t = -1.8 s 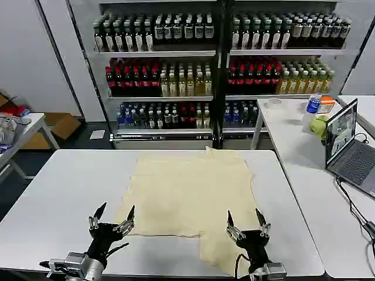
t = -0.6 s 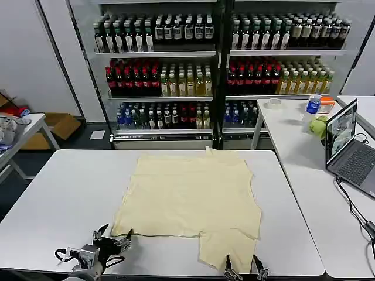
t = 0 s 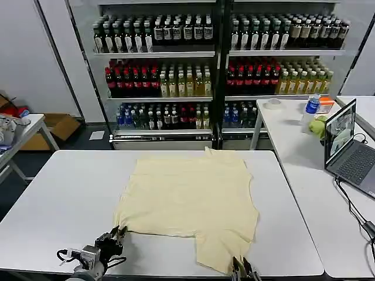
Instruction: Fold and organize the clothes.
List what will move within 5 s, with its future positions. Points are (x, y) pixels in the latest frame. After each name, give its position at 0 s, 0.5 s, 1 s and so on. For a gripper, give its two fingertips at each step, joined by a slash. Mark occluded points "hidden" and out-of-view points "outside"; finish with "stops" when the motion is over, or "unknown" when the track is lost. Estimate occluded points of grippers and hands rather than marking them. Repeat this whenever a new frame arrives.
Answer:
pale yellow T-shirt: (192, 202) (190, 204) (190, 201) (190, 196) (190, 189) (190, 188) (190, 188) (190, 188) (190, 188) (190, 188) (189, 192)
robot's left gripper: (122, 232)/(123, 232) (121, 233)/(122, 233) (118, 221)/(118, 221) (122, 212)/(122, 212) (125, 202)/(126, 202) (131, 196)/(131, 196) (133, 195)/(134, 195) (123, 193)/(141, 198) (115, 198)/(134, 202) (123, 203)/(123, 203) (121, 206)/(121, 206)
robot's right gripper: (238, 259)/(238, 259) (243, 252)/(243, 252) (252, 238)/(252, 238) (251, 218)/(251, 218) (247, 199)/(247, 199) (239, 188)/(239, 188) (233, 186)/(233, 186) (223, 190)/(242, 186) (238, 200)/(258, 199) (249, 212)/(255, 212) (251, 216)/(251, 216)

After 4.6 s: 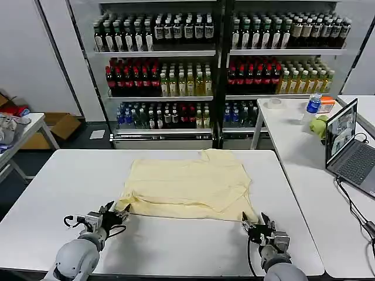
pale yellow T-shirt: (190, 188) (189, 193) (189, 197) (189, 208) (189, 220) (189, 223) stops
robot's left gripper: (122, 204)/(123, 204) (121, 207)/(121, 207) (119, 212)/(119, 212) (118, 226)/(118, 226) (107, 241)/(123, 245) (97, 230)/(120, 235) (102, 202)/(123, 205) (118, 183)/(137, 186) (123, 178)/(141, 181) (131, 183)/(132, 183) (131, 187)/(131, 187)
robot's right gripper: (251, 214)/(252, 214) (250, 216)/(250, 216) (255, 220)/(255, 220) (262, 237)/(262, 237) (253, 252)/(277, 248) (259, 234)/(284, 230) (249, 201)/(270, 199) (233, 174)/(251, 172) (226, 168)/(243, 167) (224, 169)/(233, 169) (227, 173)/(227, 173)

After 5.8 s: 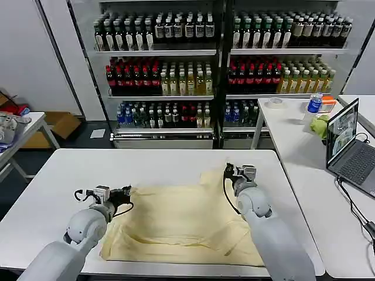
pale yellow T-shirt: (187, 223) (188, 224) (188, 224) (188, 225) (187, 225) (186, 225) (187, 225) (187, 224) (187, 226) (186, 230) (185, 235)
robot's left gripper: (131, 186)/(131, 186) (125, 182)/(125, 182) (123, 188)/(123, 188) (125, 188)/(125, 188) (126, 187)/(126, 187) (127, 187)/(128, 187) (127, 186)/(127, 186) (125, 186)/(126, 186) (124, 188)/(124, 188) (122, 193)/(122, 193) (121, 204)/(122, 204)
robot's right gripper: (228, 162)/(228, 162) (235, 165)/(235, 165) (234, 177)/(252, 176) (230, 166)/(248, 167) (222, 164)/(237, 166) (227, 168)/(227, 168) (228, 167)/(228, 167) (231, 161)/(231, 161) (235, 168)/(235, 168) (249, 182)/(249, 182) (249, 202)/(249, 202)

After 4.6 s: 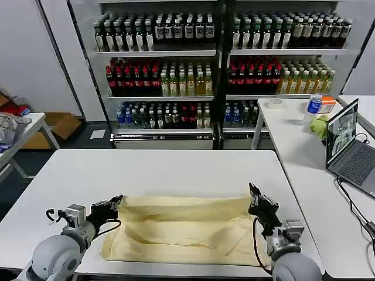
pale yellow T-shirt: (186, 231) (185, 236) (185, 237) (185, 238) (185, 238) (185, 238) (183, 238) (149, 231) (125, 226) (125, 225) (137, 228)
robot's left gripper: (122, 195)/(122, 195) (121, 207)/(121, 207) (110, 215)/(130, 219) (105, 214)/(126, 217) (106, 226)/(127, 227) (118, 228)/(122, 228) (120, 229)/(120, 229) (102, 220)/(102, 220) (51, 201)/(52, 201) (76, 192)/(77, 192) (115, 200)/(116, 200)
robot's right gripper: (250, 185)/(250, 185) (250, 206)/(250, 206) (239, 219)/(261, 217) (244, 222)/(267, 220) (245, 224)/(268, 223) (246, 225)/(269, 223) (247, 224)/(271, 223) (248, 223)/(272, 222) (250, 220)/(273, 218) stops

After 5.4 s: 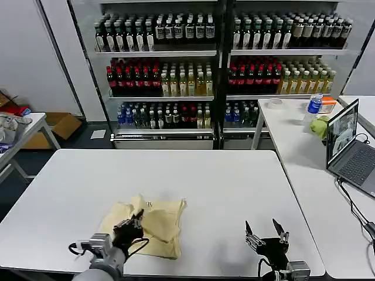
pale yellow T-shirt: (144, 228) (144, 228) (145, 228) (145, 228) (145, 228) (145, 228) (145, 228) (145, 228) (140, 228) (96, 213) (60, 192)
robot's left gripper: (139, 209)/(139, 209) (155, 206)/(155, 206) (153, 203)/(173, 203) (137, 201)/(157, 200) (104, 209)/(124, 206) (104, 219)/(122, 214) (113, 220)/(128, 213) (120, 215)/(120, 215) (117, 215)/(117, 215) (84, 198)/(84, 198) (39, 161)/(39, 161)

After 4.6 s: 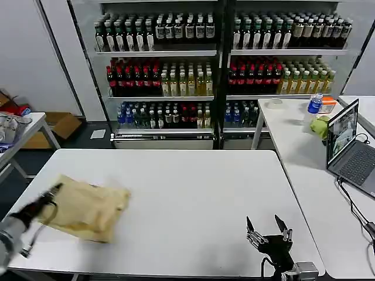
pale yellow T-shirt: (86, 210) (53, 187) (84, 198) (114, 208) (133, 213) (145, 213) (156, 213) (156, 213) (156, 213) (157, 212) (161, 209)
robot's left gripper: (69, 190)/(70, 190) (47, 162)/(47, 162) (100, 193)/(100, 193) (140, 204)/(140, 204) (169, 196)/(189, 200) (183, 186)/(203, 188) (121, 185)/(142, 185) (87, 191)/(110, 190) (81, 194)/(105, 192) stops
robot's right gripper: (249, 217)/(273, 215) (247, 216)/(270, 214) (249, 217)/(273, 216) (250, 218)/(273, 218) (250, 217)/(274, 217) (247, 212)/(271, 211) (230, 205)/(252, 205) (197, 196)/(214, 200) (189, 199)/(193, 201) (190, 199)/(190, 199) (193, 192)/(193, 192)

